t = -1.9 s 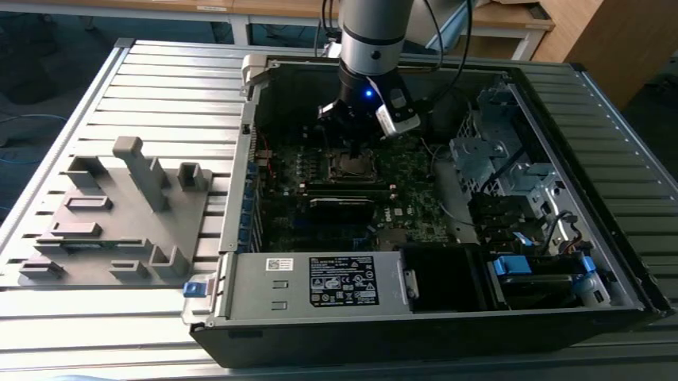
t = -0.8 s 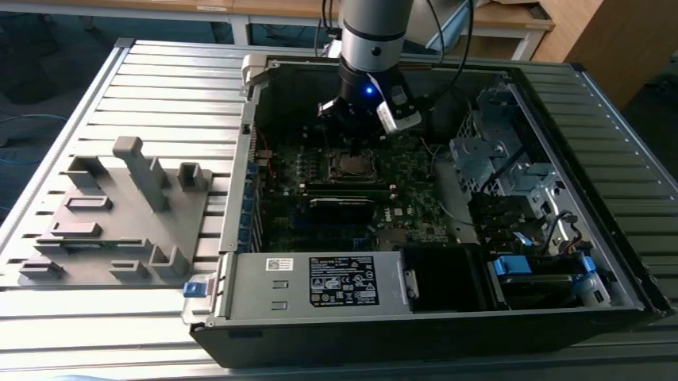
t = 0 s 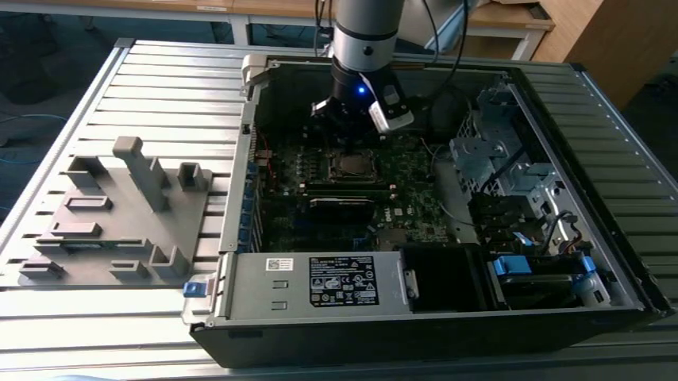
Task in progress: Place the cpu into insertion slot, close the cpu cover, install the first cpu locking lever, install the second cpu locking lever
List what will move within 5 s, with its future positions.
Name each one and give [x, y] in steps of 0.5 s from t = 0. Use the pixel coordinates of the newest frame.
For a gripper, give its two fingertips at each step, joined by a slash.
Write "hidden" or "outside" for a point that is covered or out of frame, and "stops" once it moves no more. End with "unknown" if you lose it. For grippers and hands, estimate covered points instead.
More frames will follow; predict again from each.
gripper: [351, 153]/[351, 153] [346, 154]/[346, 154] [343, 154]/[343, 154] [341, 154]/[340, 154] [338, 154]/[337, 154] [335, 154]/[334, 154] [332, 154]/[332, 154] [329, 154]/[329, 154] [326, 154]/[326, 154] stops

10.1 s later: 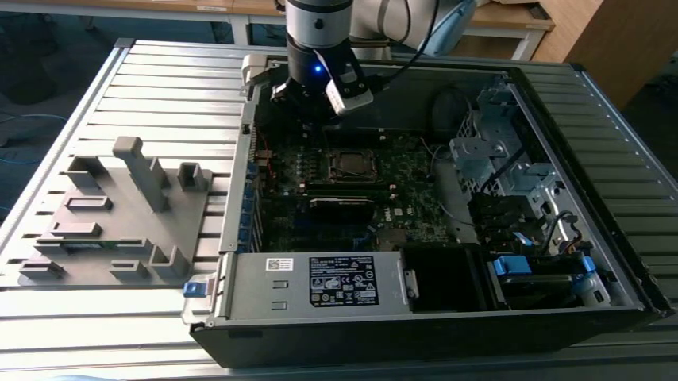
gripper: [319, 143]/[319, 143] [318, 143]/[318, 143] [318, 141]/[317, 141] [317, 137]/[317, 137] [317, 132]/[317, 132] [317, 130]/[317, 130] [317, 128]/[317, 128] [318, 128]/[317, 128] [320, 128]/[320, 128] [325, 127]/[325, 127] [330, 127]/[330, 127]

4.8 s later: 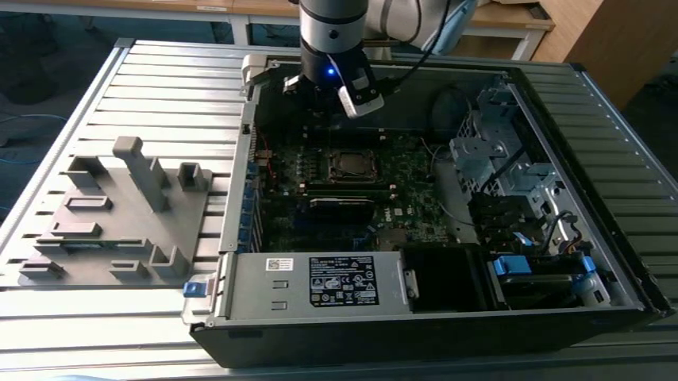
metal cpu locking lever: [331, 134] [337, 137] [344, 139] stops
gripper: [328, 127]/[328, 127] [333, 127]/[333, 127] [337, 127]/[337, 127] [341, 127]/[341, 127] stops

